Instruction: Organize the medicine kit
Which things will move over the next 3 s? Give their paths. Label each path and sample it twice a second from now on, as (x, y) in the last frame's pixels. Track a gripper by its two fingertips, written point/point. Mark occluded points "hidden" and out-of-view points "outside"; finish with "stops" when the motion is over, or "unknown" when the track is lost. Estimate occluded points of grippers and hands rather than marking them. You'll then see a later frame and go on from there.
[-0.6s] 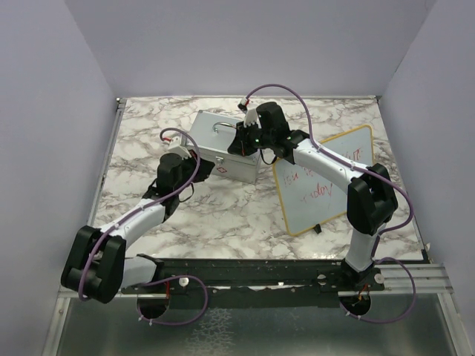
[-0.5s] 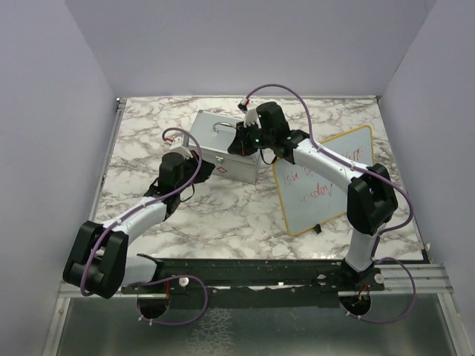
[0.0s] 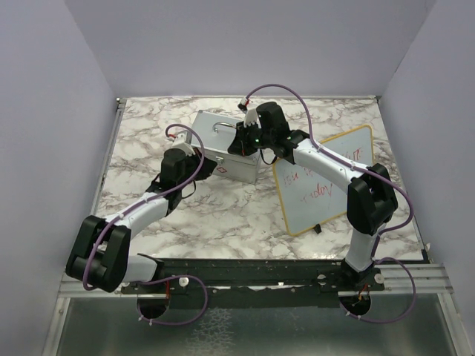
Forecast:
robot's left gripper: (216, 162)/(216, 162) (219, 160)/(219, 160) (220, 158)/(220, 158) (220, 154)/(220, 154) (199, 122)/(215, 124) (193, 146)/(215, 151) (188, 163)/(208, 169)
robot's right gripper: (228, 151)/(229, 150) (228, 151)/(229, 150) (228, 151)/(229, 150) (228, 151)/(230, 150) (247, 133)/(270, 123) (307, 160)/(331, 154) (303, 167)/(327, 166)

